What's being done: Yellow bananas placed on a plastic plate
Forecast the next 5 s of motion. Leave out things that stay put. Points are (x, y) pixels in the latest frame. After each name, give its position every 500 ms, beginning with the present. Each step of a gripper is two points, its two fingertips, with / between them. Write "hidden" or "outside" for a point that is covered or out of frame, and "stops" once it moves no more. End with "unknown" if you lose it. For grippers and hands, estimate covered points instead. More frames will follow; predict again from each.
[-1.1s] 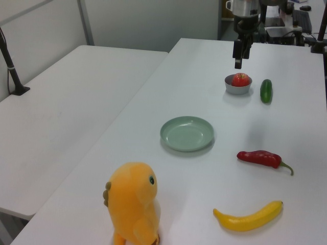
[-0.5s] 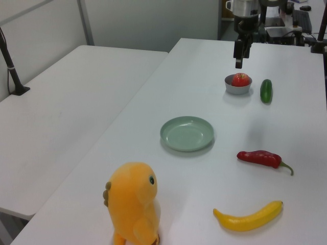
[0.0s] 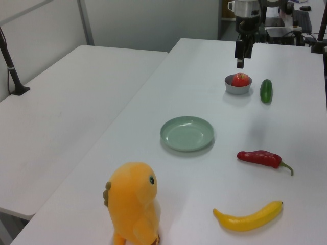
yellow banana: (249, 220) (249, 220) (249, 220) (249, 220) (249, 220) (249, 220) (249, 220) (249, 218) (244, 203) (220, 173) (201, 142)
gripper: (248, 59)/(241, 69) (255, 67)/(246, 77) (247, 86)/(243, 98) (251, 125)/(256, 143) (256, 152)/(266, 173) (255, 175)/(267, 198) (255, 194)/(269, 219) (257, 207)/(266, 224) (257, 212)/(261, 220) (228, 180)/(229, 187) (207, 146)/(206, 152)

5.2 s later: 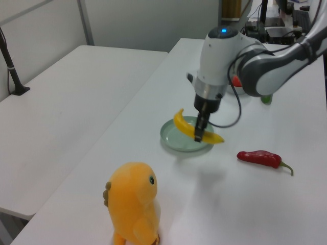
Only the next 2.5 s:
yellow banana: (195, 132) (188, 128) (188, 134) stops
gripper: (200, 136)/(198, 141) (190, 125)/(187, 129) (193, 117)/(184, 131) (194, 113)/(185, 127) (212, 90)/(203, 105) (247, 68)/(238, 83)

